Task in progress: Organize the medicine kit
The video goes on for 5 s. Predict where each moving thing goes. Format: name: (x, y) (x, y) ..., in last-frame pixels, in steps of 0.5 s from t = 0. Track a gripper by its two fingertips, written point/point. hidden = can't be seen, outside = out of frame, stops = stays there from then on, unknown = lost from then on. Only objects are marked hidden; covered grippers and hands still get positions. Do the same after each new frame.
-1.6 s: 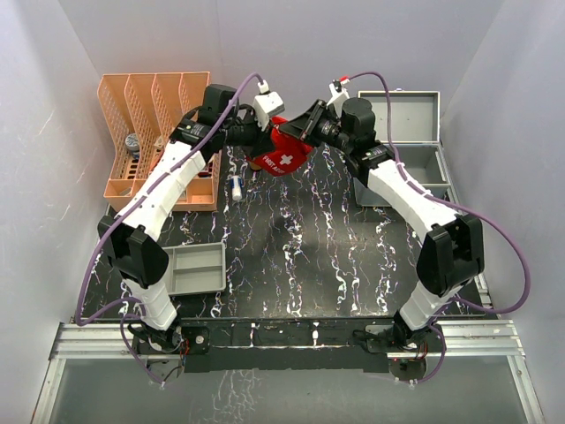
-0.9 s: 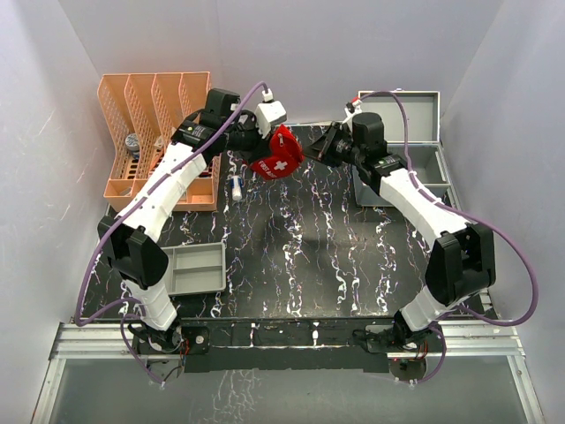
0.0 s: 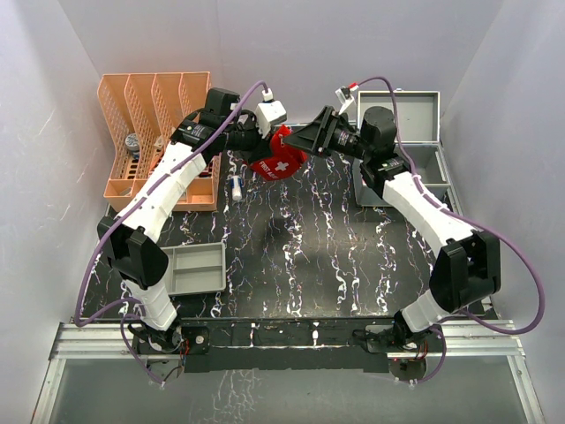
red first aid pouch: (278, 155) (278, 154) (277, 153) (278, 153) (279, 154) (278, 156) (277, 160) (277, 163) (278, 164) (278, 166) (279, 170)
robot's left gripper: (273, 153)/(274, 154) (274, 151)/(275, 152) (272, 150)/(273, 152) (273, 151)/(274, 152) (273, 152)/(274, 153) (272, 154)/(272, 155) (271, 156)/(272, 158) (271, 160)/(272, 161) (272, 162)/(273, 163) stops
robot's right gripper: (284, 139)/(289, 142) (282, 147)/(287, 151) (276, 143)/(280, 148) (275, 141)/(278, 144) (273, 145)/(277, 146) (271, 146)/(274, 147) (273, 147)/(276, 148) (274, 145)/(276, 146) (275, 143)/(277, 143) (276, 144)/(276, 144) (288, 153)/(288, 153)

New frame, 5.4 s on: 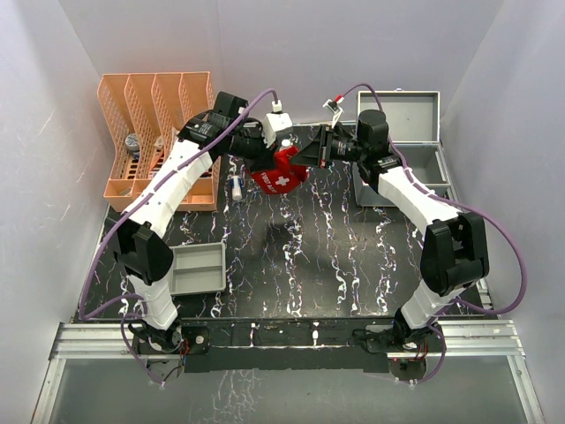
robot's right gripper: (290, 160)/(290, 160) (290, 163)/(291, 163) (293, 171)/(293, 171) (293, 165)/(294, 165) (293, 161)/(293, 161) (292, 173)/(292, 173) (293, 164)/(301, 164) (315, 164)/(327, 158) (306, 172)/(312, 161) (296, 177)/(300, 163) (289, 184)/(290, 166)

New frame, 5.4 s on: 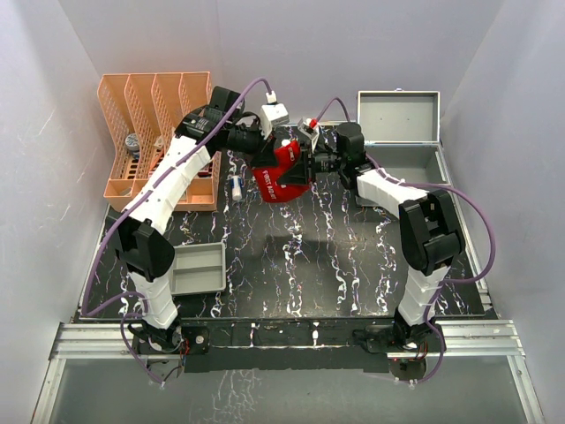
red first aid pouch: (282, 174) (282, 175) (282, 177) (280, 178) (279, 178) (277, 174) (275, 165) (274, 160) (274, 156) stops
robot's left gripper: (279, 163)/(279, 164) (277, 167)/(279, 182) (275, 171)/(276, 181) (274, 173)/(274, 176) (275, 172)/(276, 176) (277, 172)/(277, 173) (274, 160)/(274, 161) (273, 152)/(273, 153) (274, 149)/(275, 150) stops
robot's right gripper: (277, 179)/(277, 178) (280, 181)/(281, 179) (278, 184)/(278, 182) (276, 185)/(277, 182) (273, 185)/(274, 183) (276, 182)/(282, 173) (330, 116)/(346, 109) (299, 136)/(306, 140) (284, 137)/(287, 140) (277, 140)/(280, 144) (276, 136)/(277, 138)

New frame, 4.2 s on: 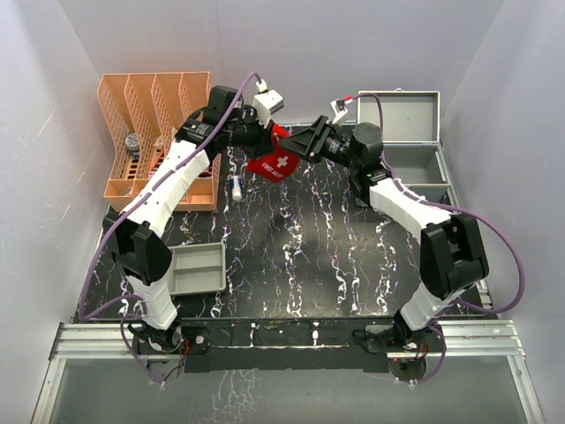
red first aid pouch: (274, 155) (274, 154) (275, 154) (276, 159) (277, 165) (279, 167) (278, 168) (281, 174) (284, 178) (285, 176) (312, 157)
robot's left gripper: (274, 149)/(275, 150) (275, 147)/(275, 148) (275, 148)/(276, 149) (275, 152)/(275, 153) (276, 157)/(277, 158) (276, 156)/(277, 157) (277, 160)/(278, 160) (281, 162)/(281, 162) (283, 170)/(283, 171) (284, 171)/(284, 171) (281, 154)/(288, 177)
robot's right gripper: (279, 141)/(282, 144) (276, 138)/(279, 141) (276, 137)/(276, 138) (279, 142)/(279, 143) (291, 161)/(291, 162) (308, 178)/(309, 179) (308, 179)/(312, 181) (320, 171)/(337, 148) (306, 173)/(318, 148) (298, 172)/(300, 166) (313, 154)/(313, 153)

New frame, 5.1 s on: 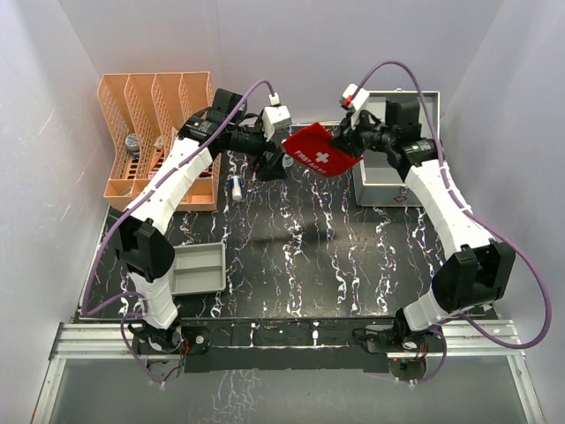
red first aid pouch: (321, 150) (373, 146) (400, 151) (398, 160) (393, 160) (393, 165) (394, 170) (394, 176) stops
robot's left gripper: (278, 152)/(288, 176) (264, 153)/(277, 179) (263, 160)/(276, 185) (262, 166)/(274, 191) (259, 166)/(272, 190) stops
robot's right gripper: (328, 142)/(329, 141) (374, 138)/(375, 136) (406, 144)/(407, 142) (397, 153)/(398, 151) (395, 154)/(396, 153) (402, 167)/(402, 165) (397, 184)/(399, 182) (399, 179)/(405, 172) (397, 180)/(404, 173) (394, 181)/(401, 174) (391, 177)/(398, 170)

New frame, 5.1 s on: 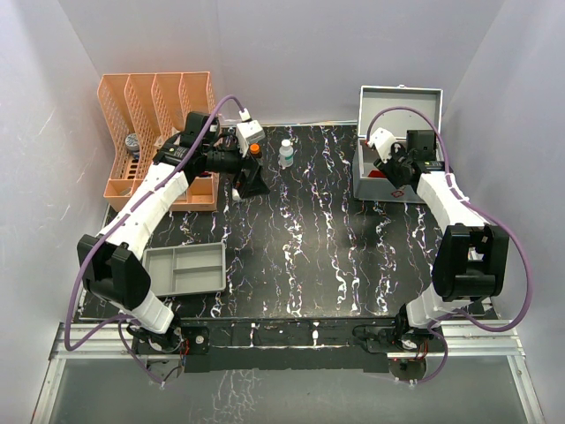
robot's left gripper: (258, 168)/(270, 190) (259, 165)/(271, 188) (259, 166)/(271, 188) (258, 165)/(271, 187) (258, 166)/(271, 187) (253, 162)/(270, 181) (235, 157)/(260, 169) (217, 174)/(244, 186) (193, 220)/(204, 243) (192, 254)/(194, 276) (193, 258)/(194, 279)
robot's right gripper: (391, 177)/(398, 169) (391, 177)/(399, 169) (391, 176)/(400, 168) (391, 174)/(400, 165) (394, 163)/(408, 153) (389, 143)/(409, 135) (365, 139)/(391, 132) (359, 151)/(380, 146) (362, 150)/(383, 146) stops

